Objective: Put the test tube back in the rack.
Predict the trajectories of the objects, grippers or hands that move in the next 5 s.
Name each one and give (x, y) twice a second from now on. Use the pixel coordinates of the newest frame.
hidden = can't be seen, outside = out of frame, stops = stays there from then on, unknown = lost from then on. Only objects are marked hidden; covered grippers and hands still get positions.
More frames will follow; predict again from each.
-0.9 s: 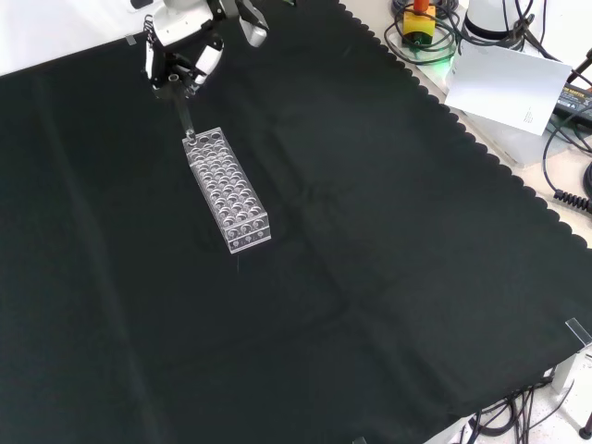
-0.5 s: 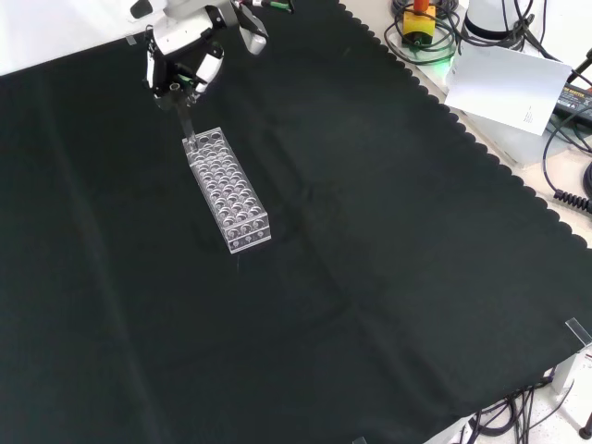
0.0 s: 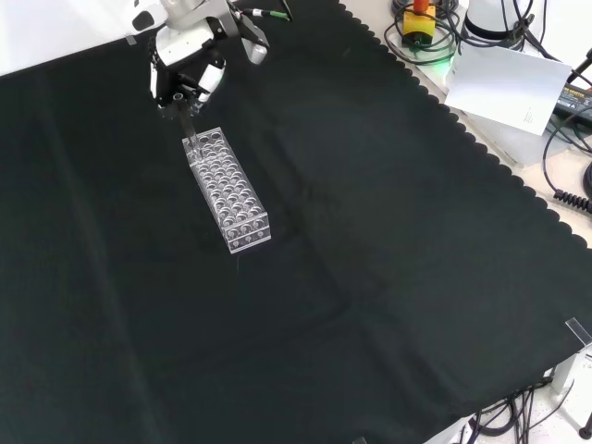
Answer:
clear glass test tube: (189, 129) (191, 136) (191, 141) (193, 145) (195, 147) (196, 149) (199, 160) (201, 166) (204, 169) stops
robot's hand: (185, 107) (187, 116) (188, 120) (190, 124) (192, 125) (193, 129) (196, 141) (199, 149) (208, 160) (214, 160) (209, 169)

